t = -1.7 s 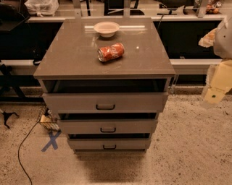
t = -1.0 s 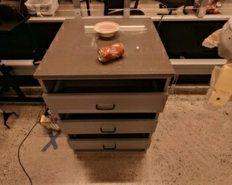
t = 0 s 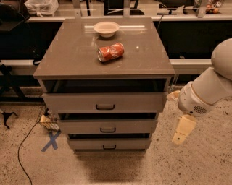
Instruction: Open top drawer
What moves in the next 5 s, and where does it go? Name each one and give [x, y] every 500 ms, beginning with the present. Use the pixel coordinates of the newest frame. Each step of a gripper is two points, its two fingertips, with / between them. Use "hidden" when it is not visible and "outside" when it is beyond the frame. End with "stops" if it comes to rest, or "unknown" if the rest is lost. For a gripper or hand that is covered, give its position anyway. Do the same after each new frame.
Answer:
grey drawer with black handle: [105, 96] [105, 96] [105, 96] [105, 96] [105, 96] [105, 96] [105, 96] [105, 97] [105, 100] [105, 103] [105, 104]
robot gripper with yellow fingers: [167, 97]/[175, 145] [160, 94]/[166, 141] [153, 92]/[157, 138] [146, 89]/[148, 132] [139, 86]/[139, 126] [134, 85]/[133, 120] [132, 89]/[130, 115] [132, 92]/[130, 109] [133, 98]/[131, 109] [133, 102]/[132, 113] [134, 104]/[133, 116]

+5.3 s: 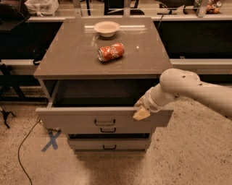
robot gripper with yellow fingers: [134, 106]/[134, 118] [135, 109]/[135, 121] [137, 110]/[136, 122] [137, 110]/[136, 122] [137, 110]/[136, 122] [137, 110]/[136, 122] [138, 110]/[137, 123] [142, 103]/[138, 128] [147, 95]/[140, 134] [147, 94]/[145, 135] [146, 95]/[148, 135]

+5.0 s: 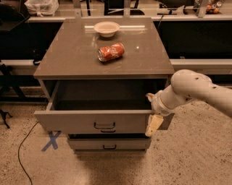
grey drawer with black handle: [105, 107] [105, 107] [105, 107] [104, 110] [104, 114] [104, 115] stops
robot gripper with yellow fingers: [146, 95]/[148, 135] [145, 99]/[147, 135] [143, 108]/[144, 130] [146, 115]/[147, 128] [149, 122]/[151, 135] [151, 123]/[152, 137] [153, 124]/[153, 139] [154, 125]/[153, 140] [154, 125]/[153, 140] [156, 123]/[155, 142] [163, 115]/[161, 148]

